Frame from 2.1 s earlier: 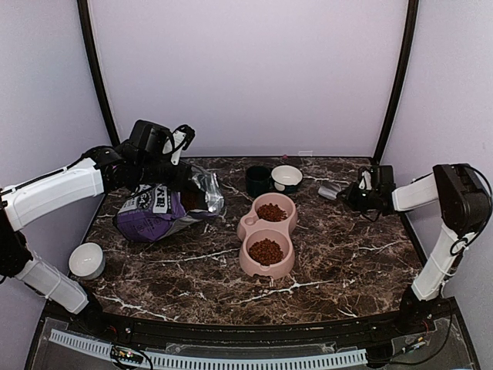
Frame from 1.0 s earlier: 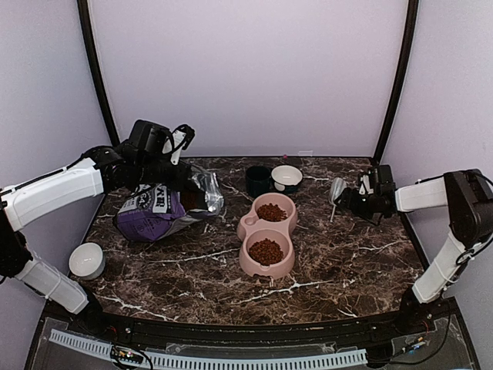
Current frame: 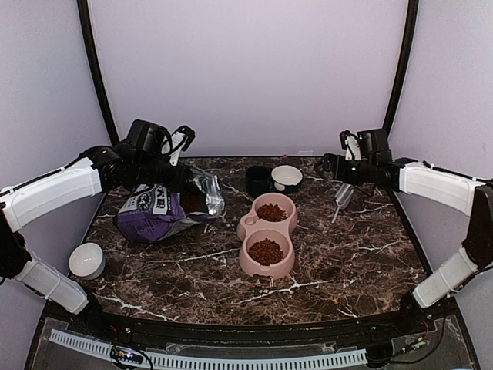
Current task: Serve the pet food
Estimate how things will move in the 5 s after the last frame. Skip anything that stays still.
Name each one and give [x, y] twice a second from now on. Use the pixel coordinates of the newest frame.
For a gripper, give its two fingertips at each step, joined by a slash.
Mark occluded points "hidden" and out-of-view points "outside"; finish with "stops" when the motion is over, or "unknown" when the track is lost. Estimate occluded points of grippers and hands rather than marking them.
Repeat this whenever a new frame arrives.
purple and white pet food bag: [169, 207] [172, 209] [176, 211] [177, 208] [177, 204] [177, 199] [183, 196] [186, 194] [185, 195] [185, 197] [184, 203]
metal scoop: [342, 199] [337, 197] [332, 196] [330, 195] [330, 195] [330, 194] [338, 196] stops
robot's left gripper: [191, 174]/[192, 174] [197, 180]/[197, 181] [202, 184]/[202, 184] [202, 181]/[206, 184] [182, 147]/[199, 163] [150, 150]/[165, 170] [140, 178]/[154, 203] [150, 176]/[160, 190] [156, 179]/[161, 186] [155, 184]/[155, 185] [154, 196]/[154, 196]
robot's right gripper: [314, 167]/[338, 173] [239, 186]/[256, 184] [222, 197]/[230, 198] [221, 194]/[221, 194] [218, 184]/[218, 184] [217, 167]/[217, 167] [218, 158]/[218, 158] [217, 158]/[217, 158] [219, 158]/[219, 158] [221, 145]/[232, 147] [233, 176]/[244, 163]

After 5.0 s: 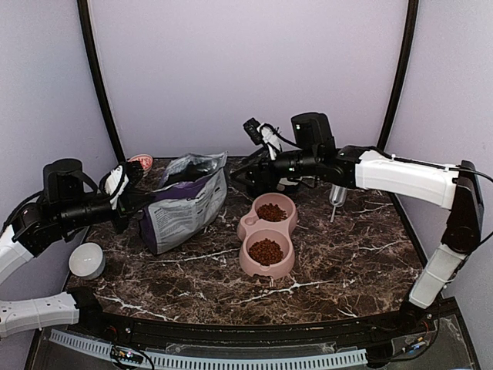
purple and white pet food bag: [184, 203] [184, 211] [183, 215] [183, 217] [184, 216] [185, 215] [187, 213] [197, 211] [216, 213] stops
pink double pet bowl: [267, 234] [267, 234] [267, 234] [267, 234] [267, 234] [267, 234] [267, 234] [272, 234] [291, 231] stops
robot's left gripper: [154, 196]/[154, 196] [155, 208]/[155, 208] [153, 213]/[153, 214] [154, 213]/[154, 214] [153, 213]/[154, 214] [152, 212]/[152, 213] [138, 180]/[139, 180] [145, 171]/[146, 171] [164, 175]/[164, 175] stops
robot's right gripper: [233, 176]/[244, 163] [245, 174]/[247, 152] [235, 182]/[231, 160] [221, 179]/[217, 164] [219, 179]/[216, 169] [220, 177]/[220, 176] [233, 180]/[233, 180] [245, 178]/[245, 178] [267, 178]/[267, 178] [260, 184]/[261, 170] [253, 187]/[252, 177]

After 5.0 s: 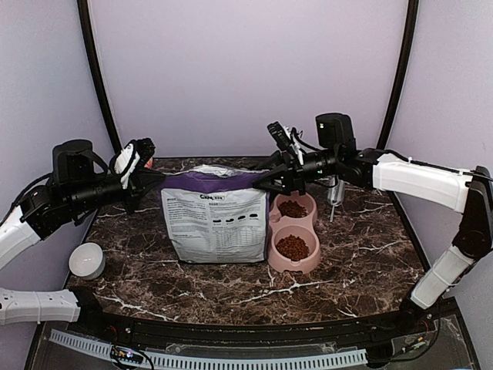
robot's left gripper: [162, 174]/[163, 176] [158, 166]/[165, 178] [190, 145]/[195, 164] [233, 152]/[236, 173] [254, 162]/[257, 181] [248, 178]/[248, 181] [248, 176]/[248, 182] [246, 181]/[246, 182] [244, 182]/[244, 183] [242, 183]/[242, 184] [232, 179]/[232, 180]

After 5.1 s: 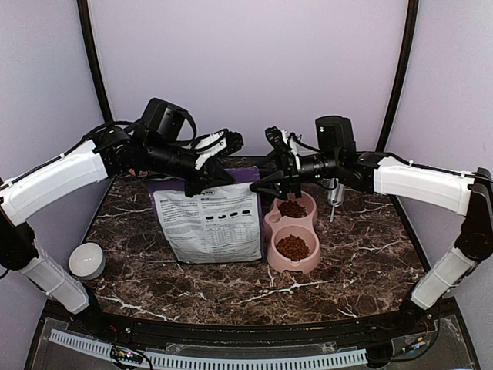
robot's left gripper: [232, 179]/[232, 180] [231, 180]/[231, 181] [219, 170]/[222, 183] [216, 180]/[217, 181] [220, 181]/[220, 182] [220, 182]/[220, 183] [217, 181]/[217, 182] [209, 181]/[209, 182] [201, 180]/[202, 181] [195, 179]/[195, 180] [187, 174]/[188, 179]
robot's right gripper: [251, 189]/[250, 172] [236, 190]/[236, 186] [236, 190]/[236, 189] [236, 189]/[236, 189] [234, 188]/[232, 177] [228, 181]/[227, 180] [228, 180]/[228, 180] stops

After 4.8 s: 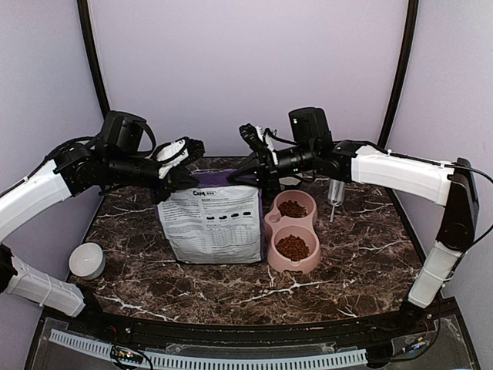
robot's left gripper: [194, 179]/[194, 180] [180, 175]/[181, 176] [177, 178]/[177, 179] [169, 180]/[170, 183] [164, 180]/[166, 185] [162, 181]/[163, 186] [159, 174]/[163, 185] [175, 181]/[175, 182] [176, 170]/[178, 180] [199, 172]/[200, 183] [215, 176]/[216, 184]
robot's right gripper: [230, 178]/[230, 178] [231, 177]/[231, 177] [235, 181]/[235, 181] [236, 182]/[236, 182] [239, 183]/[239, 183] [240, 184]/[240, 183] stops

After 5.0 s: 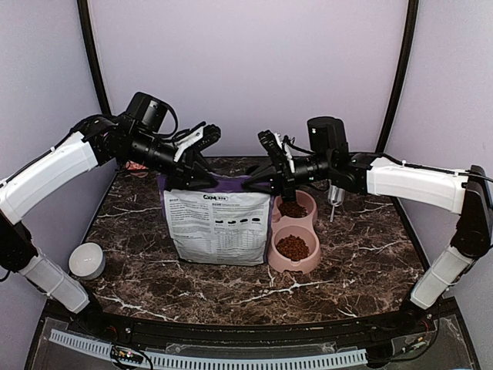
purple and white pet food bag: [218, 220] [218, 219] [211, 215] [196, 207] [174, 198] [148, 190] [134, 187] [129, 187] [125, 187] stops
robot's left gripper: [216, 177]/[216, 184] [218, 179]/[218, 180] [206, 175]/[206, 176] [190, 165]/[190, 166] [162, 153]/[163, 153] [132, 146]/[133, 146] [111, 143]/[112, 143] [104, 143]/[105, 143] [89, 117]/[112, 126] [106, 103]/[135, 111] [143, 117]/[168, 122]
robot's right gripper: [243, 185]/[243, 185] [245, 185]/[244, 179] [246, 181]/[246, 162] [241, 167]/[247, 146] [241, 167]/[252, 148] [242, 169]/[255, 150] [244, 167]/[258, 148] [245, 165]/[260, 148] [247, 164]/[263, 147] [288, 156]/[312, 143] [350, 180]/[379, 177]

